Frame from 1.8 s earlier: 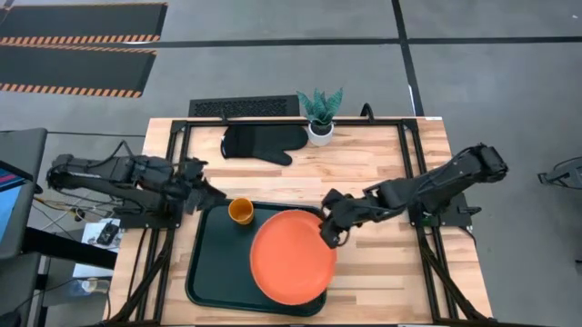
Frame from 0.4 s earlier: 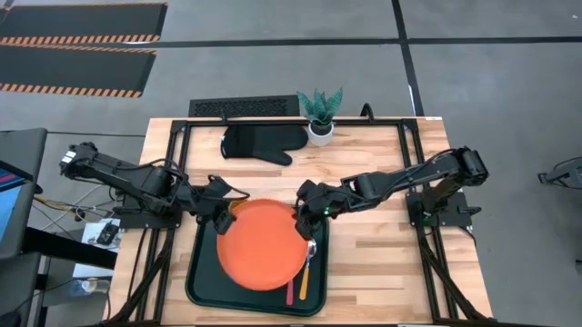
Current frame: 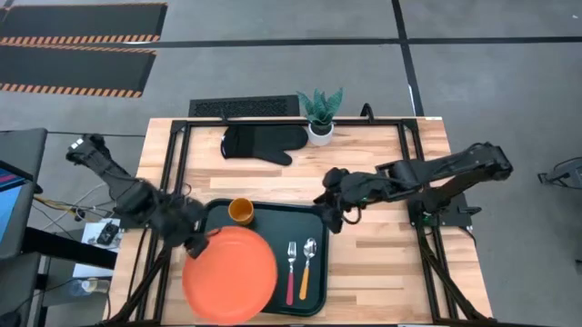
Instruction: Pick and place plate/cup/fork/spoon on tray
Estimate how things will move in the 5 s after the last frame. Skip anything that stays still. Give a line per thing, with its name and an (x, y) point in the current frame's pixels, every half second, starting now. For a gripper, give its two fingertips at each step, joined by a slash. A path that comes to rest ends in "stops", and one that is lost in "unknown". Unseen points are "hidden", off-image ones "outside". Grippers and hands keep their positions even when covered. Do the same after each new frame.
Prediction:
orange plate: (230, 275) (216, 270) (224, 268) (228, 266) stops
robot's left gripper: (206, 244)/(206, 244) (189, 249)/(189, 249) (197, 251)/(197, 251) (199, 245)/(201, 246) (198, 243)/(207, 245) (202, 238)/(207, 239) (193, 185)/(190, 190) (156, 159)/(143, 168) (173, 187)/(161, 197) (189, 208)/(177, 218) (202, 216)/(194, 227)
robot's right gripper: (311, 208)/(314, 202) (318, 207)/(321, 201) (318, 209)/(321, 203) (319, 210)/(322, 203) (319, 211)/(322, 204) (332, 189)/(334, 183) (362, 174)/(362, 167) (384, 163)/(382, 157) (388, 170)/(384, 165) (365, 181)/(365, 176) (359, 183)/(361, 178)

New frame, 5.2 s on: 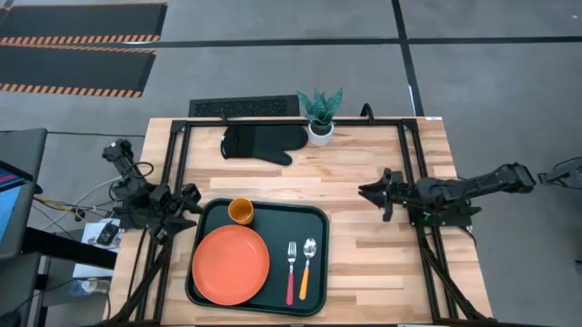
robot's left gripper: (204, 213)/(197, 224) (201, 204)/(194, 214) (205, 195)/(197, 204) (218, 192)/(213, 200) (223, 189)/(221, 199) (226, 200)/(222, 210) stops
robot's right gripper: (358, 191)/(359, 186) (368, 203)/(366, 197) (376, 201)/(374, 195) (378, 213)/(375, 206) (370, 207)/(368, 200) (368, 203)/(367, 196) stops

